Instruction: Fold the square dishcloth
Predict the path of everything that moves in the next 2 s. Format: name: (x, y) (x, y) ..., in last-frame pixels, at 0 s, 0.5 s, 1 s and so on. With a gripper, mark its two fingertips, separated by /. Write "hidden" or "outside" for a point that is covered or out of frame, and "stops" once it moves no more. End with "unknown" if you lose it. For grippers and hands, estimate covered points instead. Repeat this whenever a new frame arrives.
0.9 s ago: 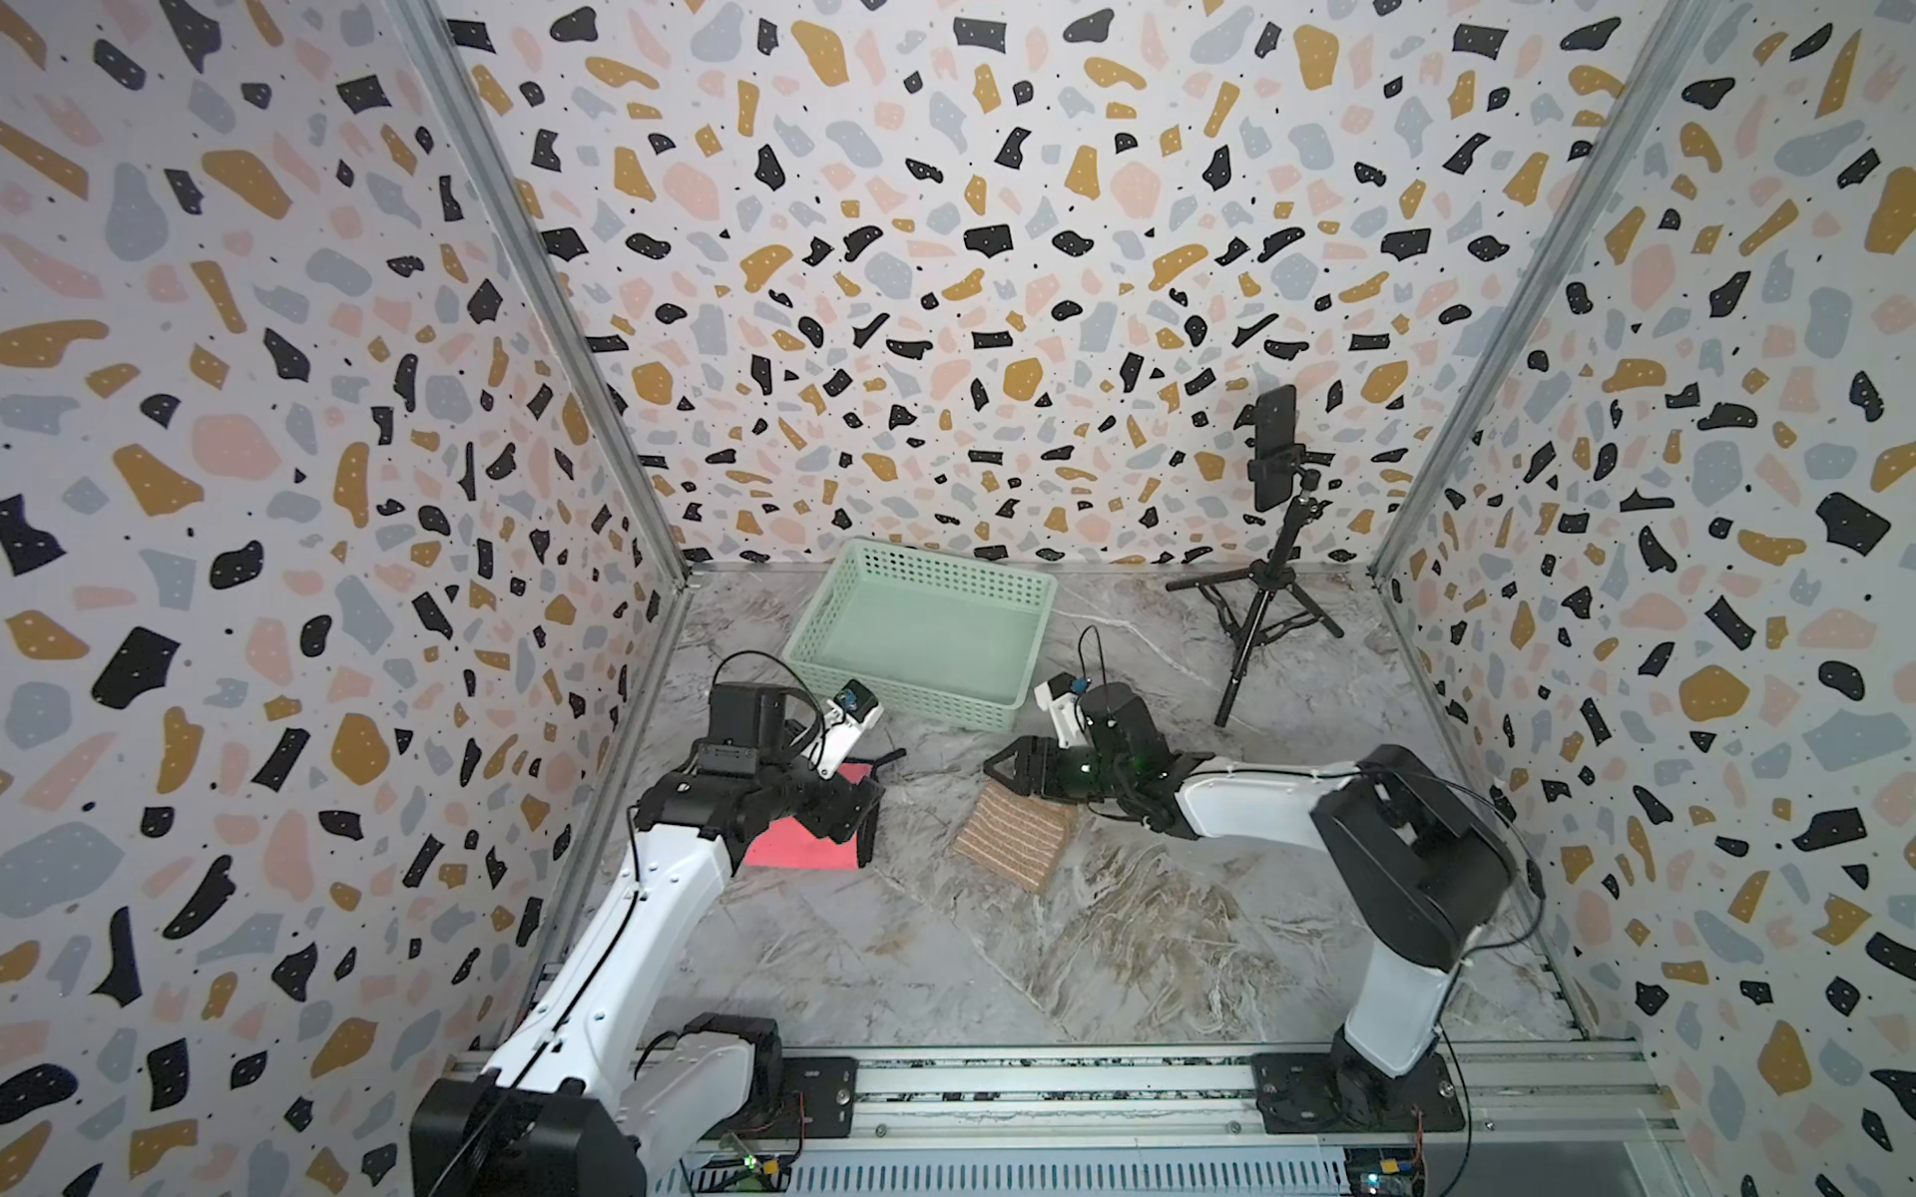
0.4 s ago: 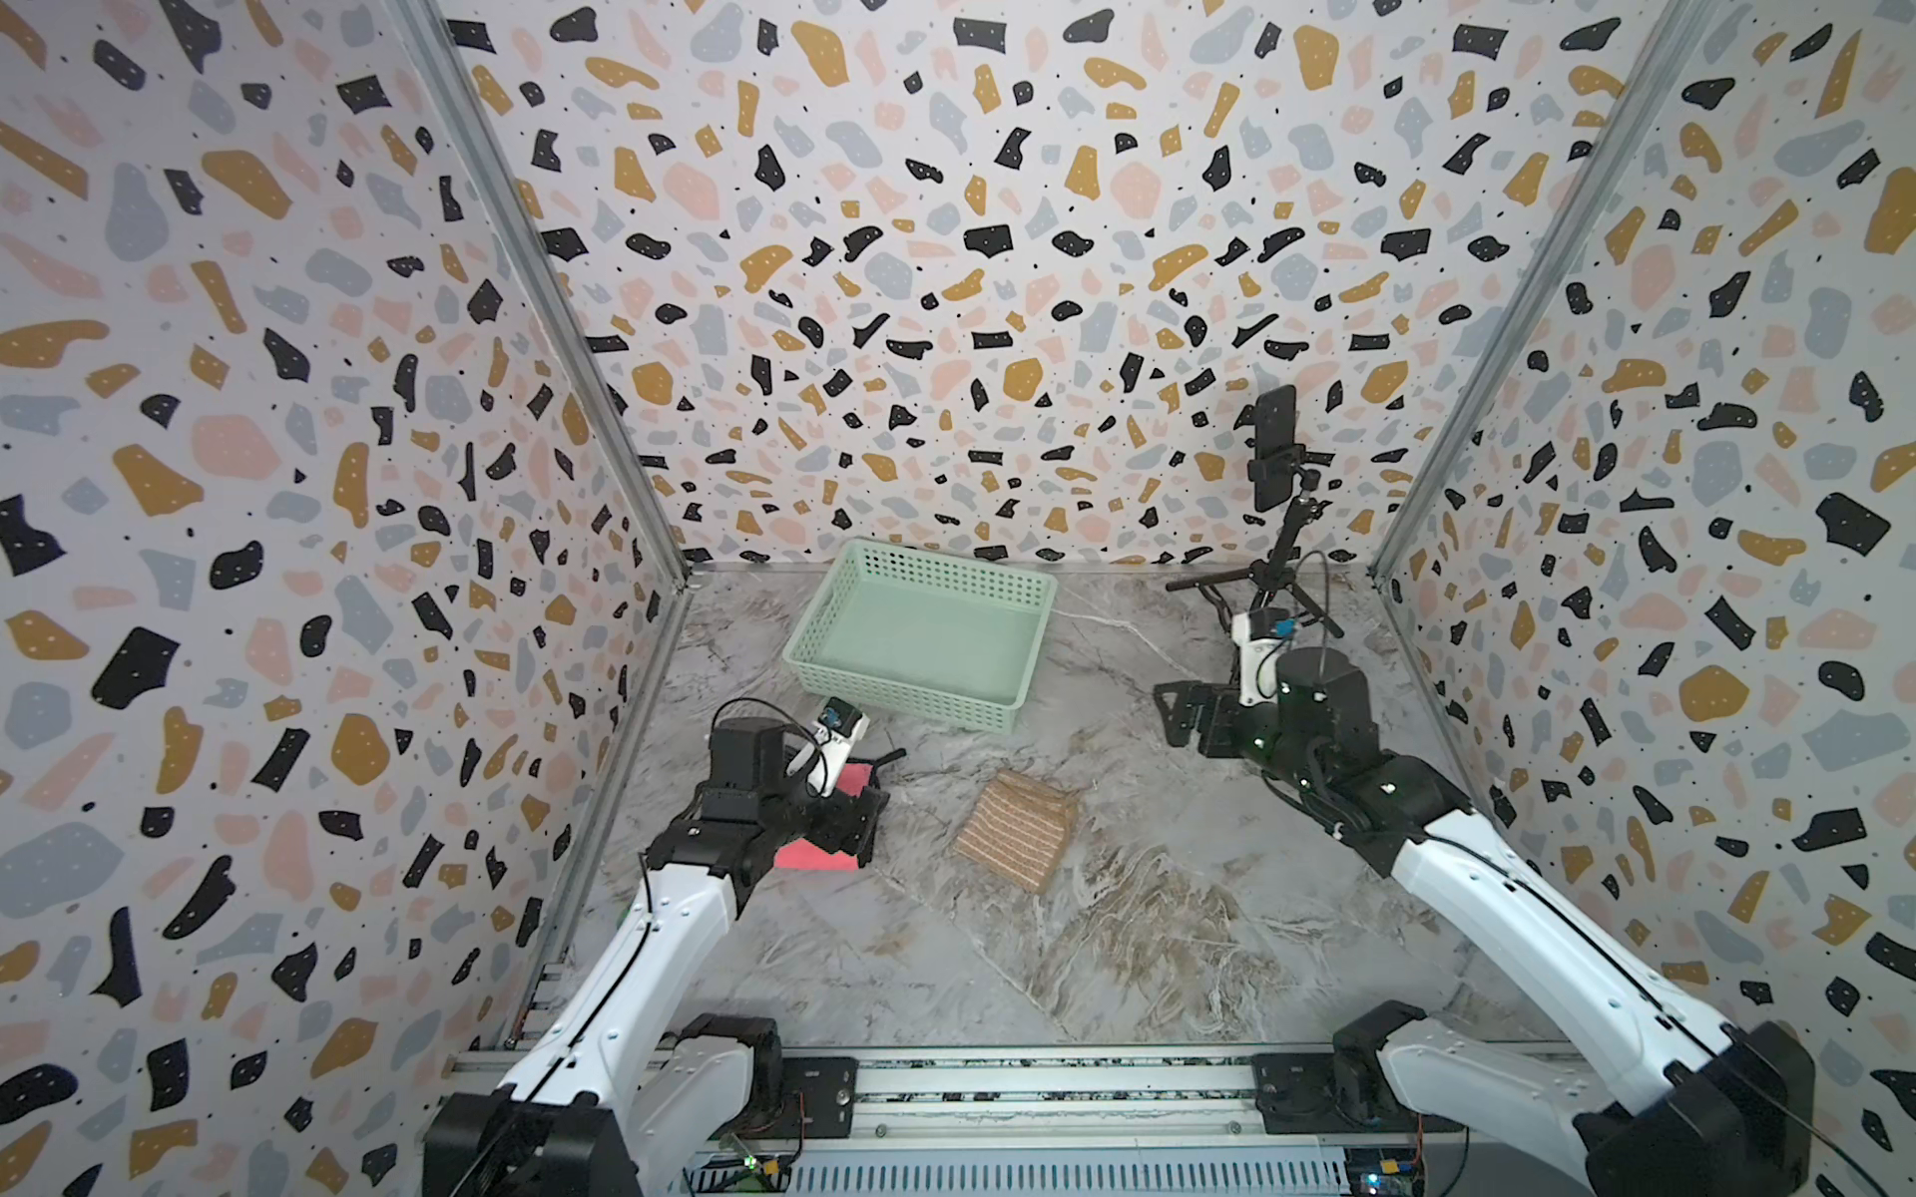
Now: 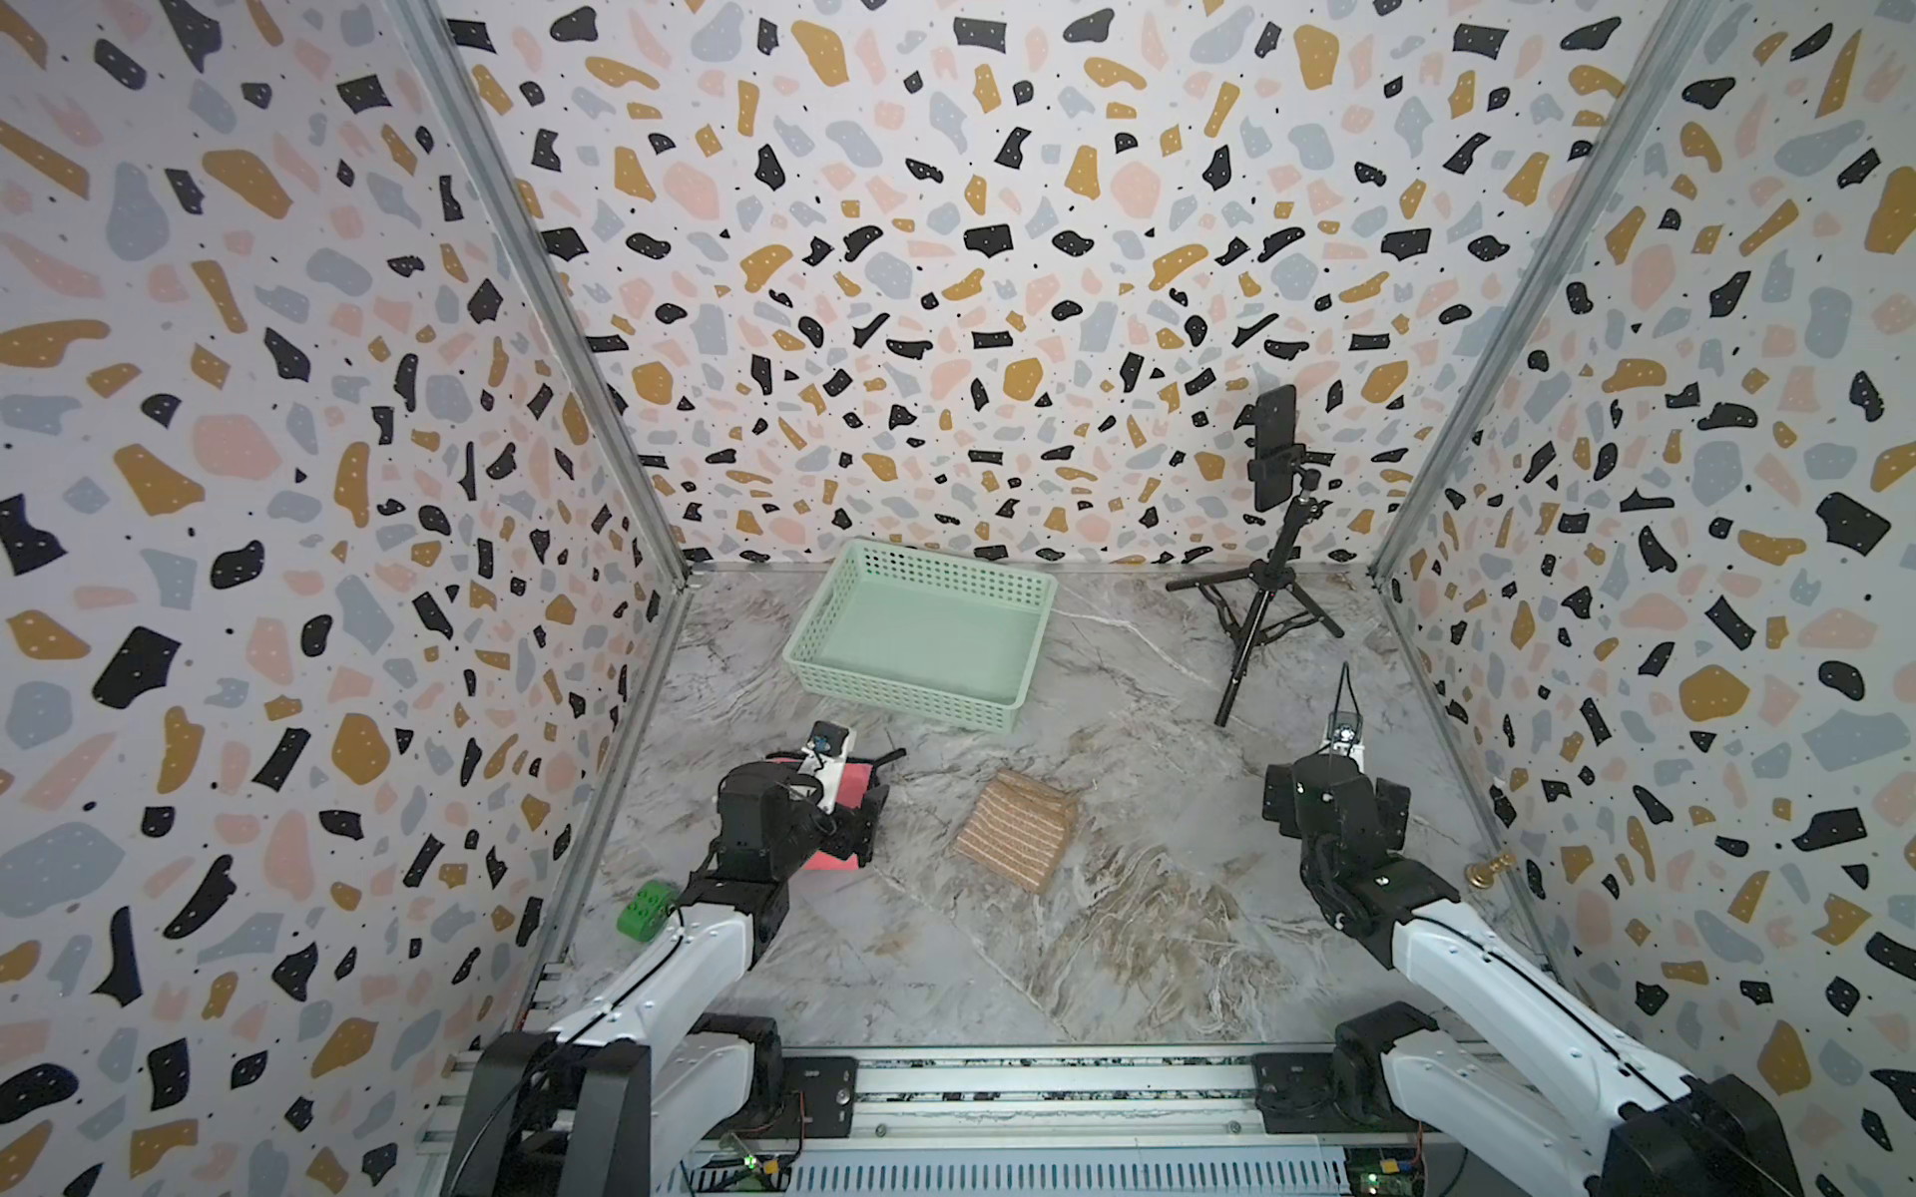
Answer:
robot's left gripper: (825, 768)/(885, 790) (791, 745)/(858, 759) (786, 735)/(857, 746) stops
robot's right gripper: (1291, 768)/(1377, 782) (1295, 770)/(1377, 784) (1266, 753)/(1344, 755) (1271, 734)/(1346, 738) (1270, 735)/(1345, 739)

